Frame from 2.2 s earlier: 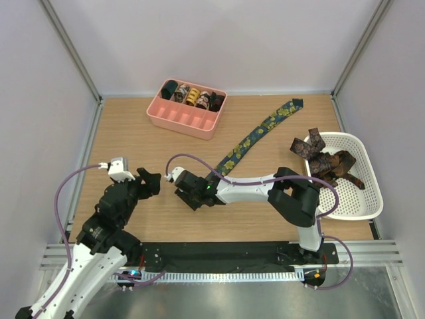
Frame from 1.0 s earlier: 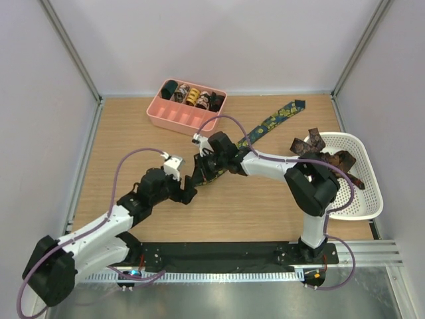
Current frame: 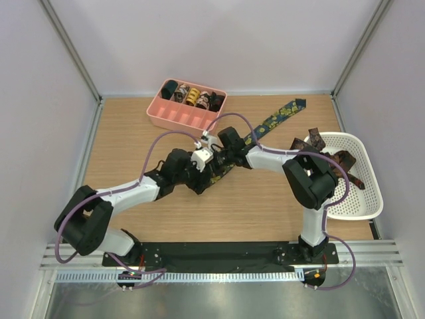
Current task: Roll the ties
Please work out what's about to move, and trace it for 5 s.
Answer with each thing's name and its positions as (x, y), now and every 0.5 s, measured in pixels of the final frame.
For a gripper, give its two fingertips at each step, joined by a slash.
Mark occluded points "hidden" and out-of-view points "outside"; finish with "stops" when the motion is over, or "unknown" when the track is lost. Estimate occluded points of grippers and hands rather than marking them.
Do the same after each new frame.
blue and yellow floral tie: (252, 138) (256, 135) (258, 134) (259, 133) (259, 133) (259, 133) (259, 133) (260, 132) (257, 134) (252, 138) (249, 141)
robot's left gripper: (198, 172)/(210, 184) (199, 169)/(211, 182) (205, 166)/(216, 179) (207, 170)/(215, 181) (206, 174)/(212, 180) (205, 173)/(212, 181) (205, 171)/(214, 180) (203, 167)/(213, 178) (204, 165)/(215, 176) (177, 167)/(196, 172) (170, 173)/(189, 173)
robot's right gripper: (198, 181)/(198, 181) (204, 178)/(204, 178) (208, 173)/(208, 173) (209, 171)/(209, 171) (213, 170)/(213, 170) (215, 171)/(215, 171) (215, 171)/(215, 171) (215, 170)/(215, 170) (213, 170)/(213, 170) (197, 180)/(198, 179) (199, 172)/(205, 170)

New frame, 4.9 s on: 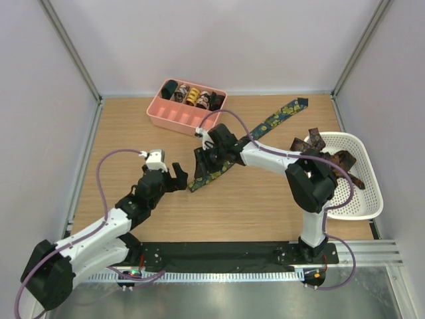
robot's left gripper: (166, 174)/(186, 173) (193, 155)/(208, 157) (207, 159)/(217, 161) (215, 160)/(222, 161) (216, 161)/(221, 162) (216, 161)/(218, 162) (216, 161)/(218, 162) (204, 168)/(209, 169) (198, 168)/(200, 168) (196, 187)/(197, 187) (190, 186)/(191, 186)
robot's right gripper: (196, 177)/(202, 174) (233, 167)/(236, 167) (234, 168)/(235, 168) (228, 162)/(229, 162) (226, 161)/(227, 161) stops

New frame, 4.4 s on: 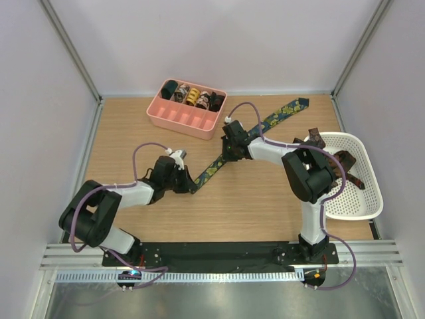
blue and yellow floral tie: (248, 140) (248, 140) (248, 140) (247, 141) (248, 140) (248, 140) (248, 140) (248, 140) (250, 140) (254, 140) (257, 138)
robot's left gripper: (196, 186)/(197, 186) (190, 186)/(192, 185) (190, 189)/(191, 189) (187, 188)/(189, 188) (160, 172)/(167, 168) (141, 172)/(149, 166) (140, 172)/(148, 167) (140, 172)/(149, 167) (152, 174)/(165, 169) (179, 178)/(195, 183) (190, 173)/(203, 183)
robot's right gripper: (223, 160)/(224, 160) (224, 160)/(224, 160) (224, 159)/(225, 159) (220, 161)/(227, 159) (196, 186)/(206, 178) (187, 195)/(197, 184) (186, 197)/(197, 186) (190, 193)/(194, 188) (191, 190)/(192, 188) (195, 187)/(196, 186) (199, 184)/(200, 184)

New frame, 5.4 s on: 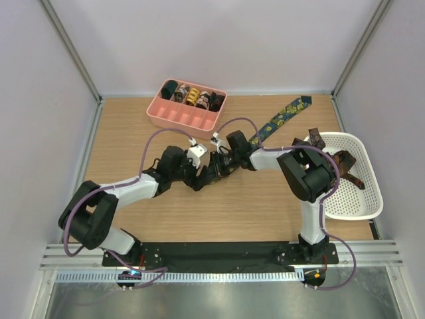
blue and yellow floral tie: (259, 138) (260, 136) (261, 136) (263, 136) (264, 136) stops
robot's left gripper: (197, 171)/(208, 182) (200, 174)/(210, 185) (202, 172)/(211, 183) (207, 178)/(209, 181) (210, 181)/(212, 185) (213, 183)/(216, 188) (209, 177)/(216, 187) (190, 168)/(208, 179) (206, 171)/(219, 188) (214, 170)/(223, 188) (215, 173)/(221, 185)
robot's right gripper: (203, 181)/(204, 181) (205, 179)/(205, 179) (205, 179)/(206, 179) (206, 176)/(207, 176) (209, 179)/(214, 179) (215, 181)/(215, 181) (216, 182)/(216, 182) (216, 184)/(216, 183) (215, 182)/(215, 182) (214, 180)/(214, 180) (218, 178)/(218, 178)

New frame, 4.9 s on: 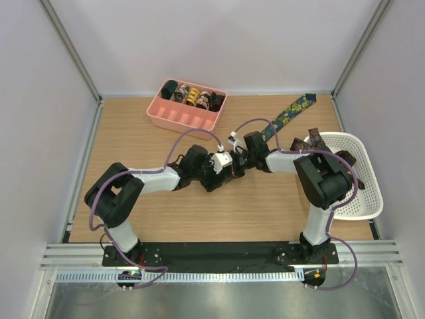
robot's left gripper: (215, 173)/(221, 185) (215, 174)/(221, 184) (213, 171)/(221, 184) (218, 157)/(227, 172) (218, 167)/(224, 180) (221, 170)/(223, 175) (221, 171)/(223, 175) (220, 172)/(222, 177) (219, 174)/(222, 179) (219, 173)/(224, 183) (218, 169)/(225, 180)
robot's right gripper: (217, 179)/(218, 179) (222, 177)/(222, 177) (223, 176)/(224, 176) (223, 176)/(224, 176) (223, 175)/(223, 175) (223, 172)/(223, 172) (224, 169)/(228, 170) (227, 169)/(227, 169) (222, 172)/(222, 172) stops

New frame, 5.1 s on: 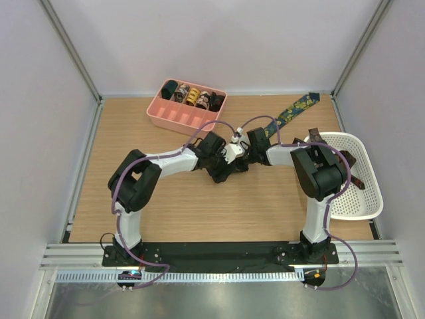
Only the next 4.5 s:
robot's left gripper: (219, 168)/(226, 180) (222, 172)/(224, 177) (222, 173)/(225, 177) (222, 174)/(225, 177) (221, 175)/(224, 178) (221, 177)/(224, 180) stops
robot's right gripper: (222, 173)/(222, 173) (222, 172)/(222, 172) (237, 164)/(239, 165) (223, 189)/(226, 186) (209, 198)/(211, 195) (207, 191)/(209, 183) (213, 186)/(215, 178) (216, 184)/(218, 177) (219, 182)/(219, 178) (219, 181)/(219, 180)

